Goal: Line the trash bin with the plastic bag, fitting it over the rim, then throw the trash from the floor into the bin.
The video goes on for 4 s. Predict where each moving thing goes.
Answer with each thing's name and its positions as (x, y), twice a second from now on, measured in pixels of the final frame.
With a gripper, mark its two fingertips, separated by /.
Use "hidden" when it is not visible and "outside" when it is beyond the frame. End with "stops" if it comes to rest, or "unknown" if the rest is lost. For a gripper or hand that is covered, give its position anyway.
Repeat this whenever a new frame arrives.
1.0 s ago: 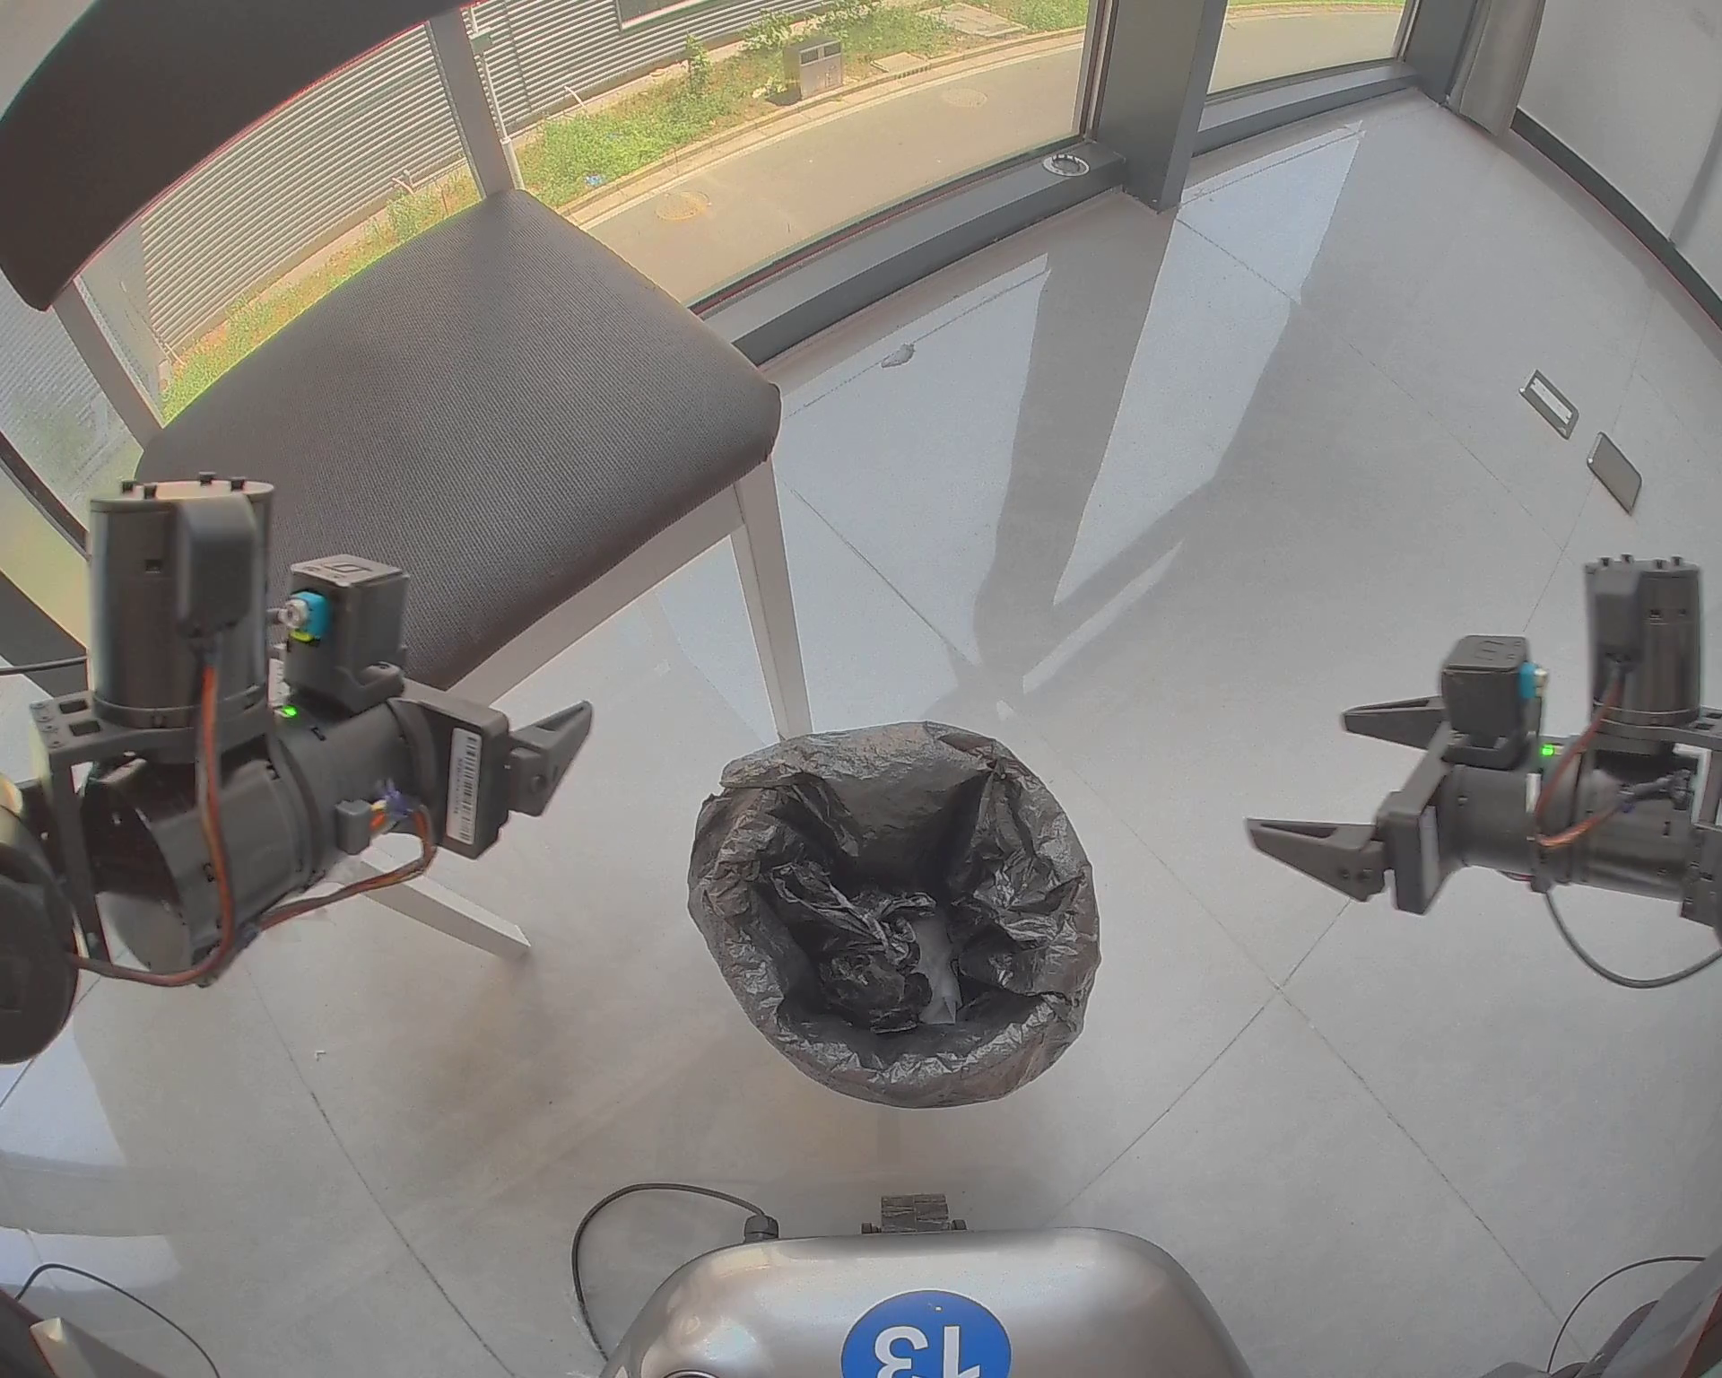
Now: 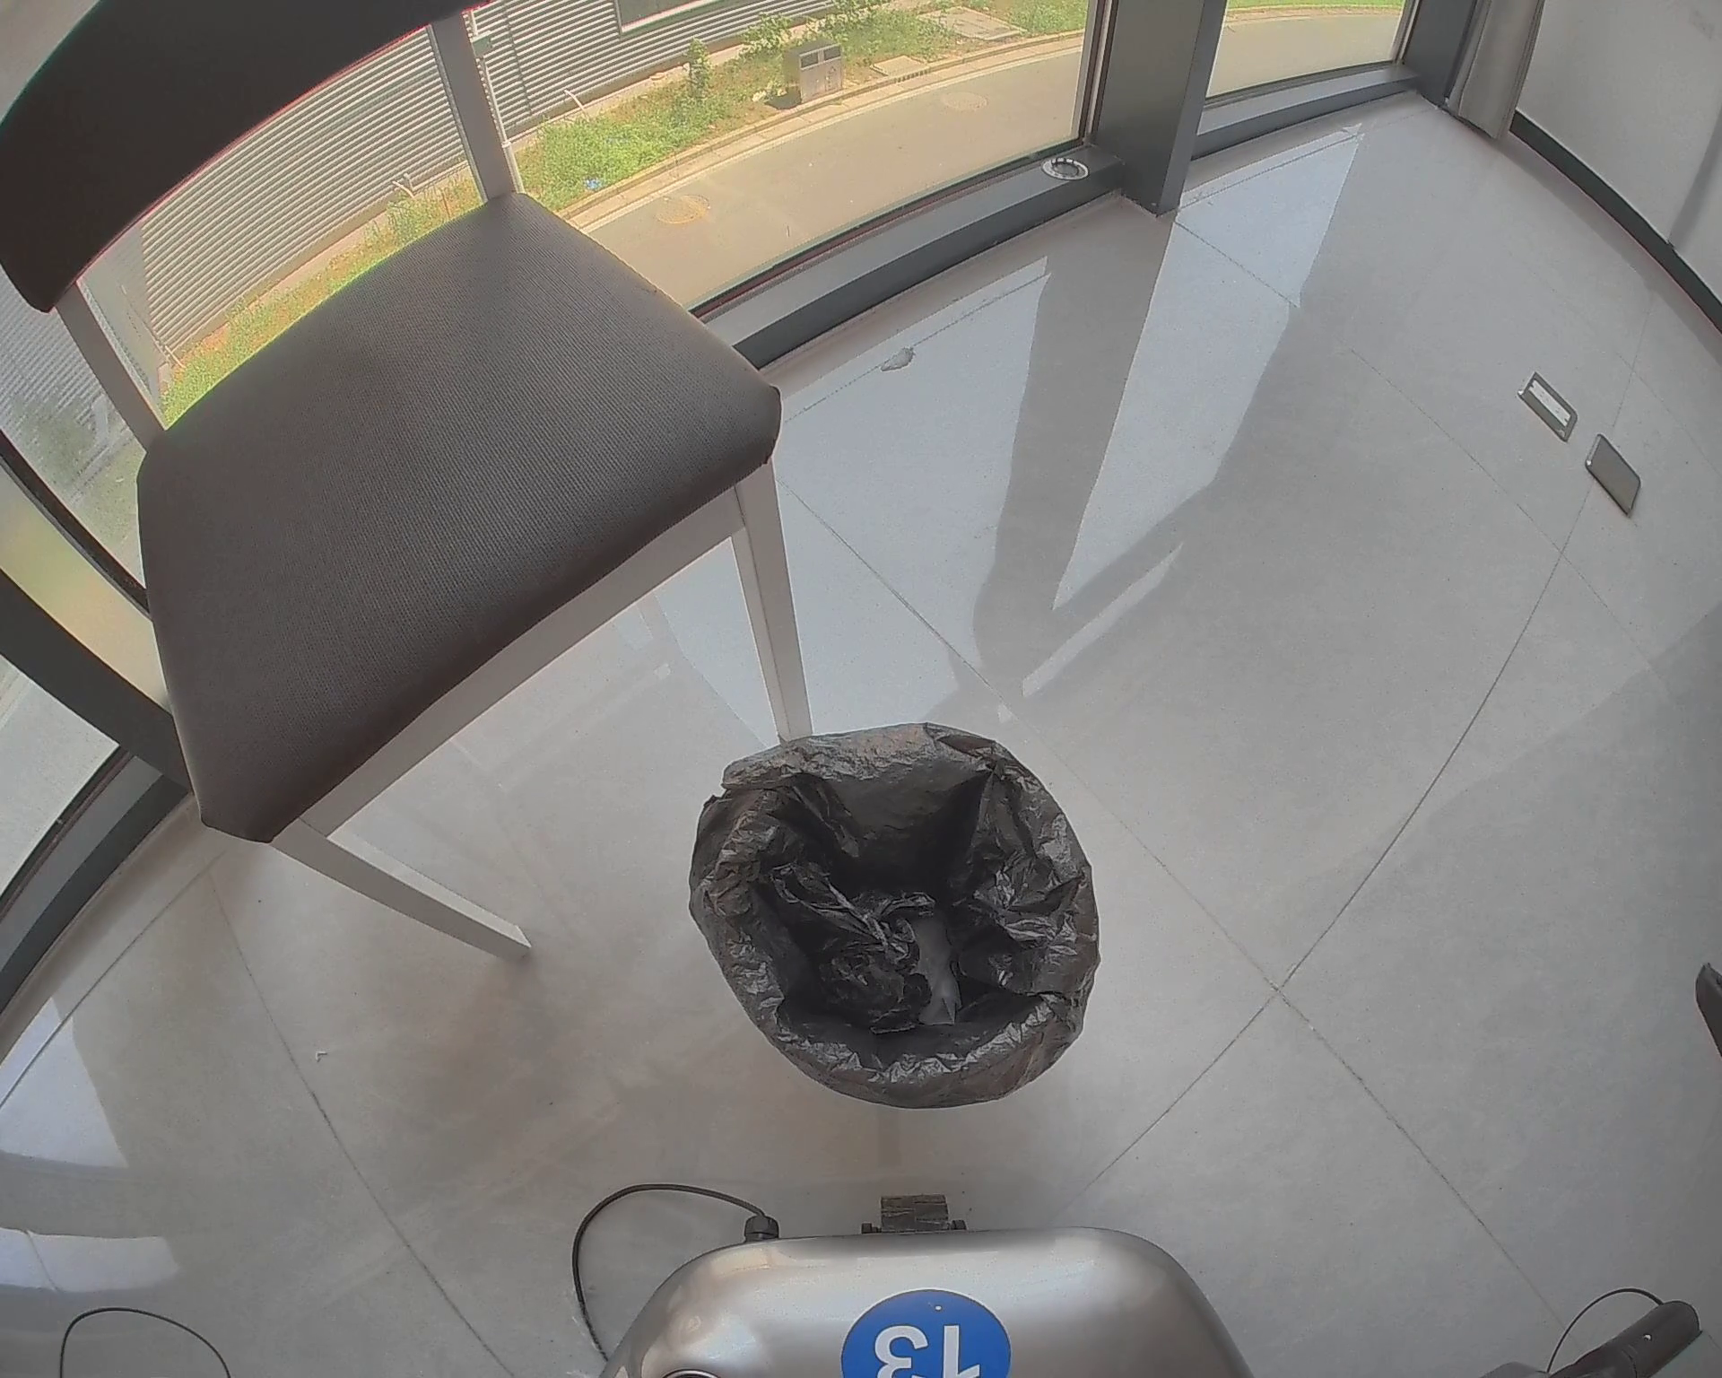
robot's left gripper: outside outside outside/(16, 1181) (39, 1155)/(134, 1170) (138, 1171)/(269, 1263) (126, 1164)/(253, 1244) (95, 1160)/(219, 1213) stops
robot's right gripper: (1711, 962)/outside outside (1682, 1085)/outside (1656, 1108)/outside (1657, 1107)/outside (1603, 1162)/(1700, 1102) (1608, 1159)/(1702, 1095) stops

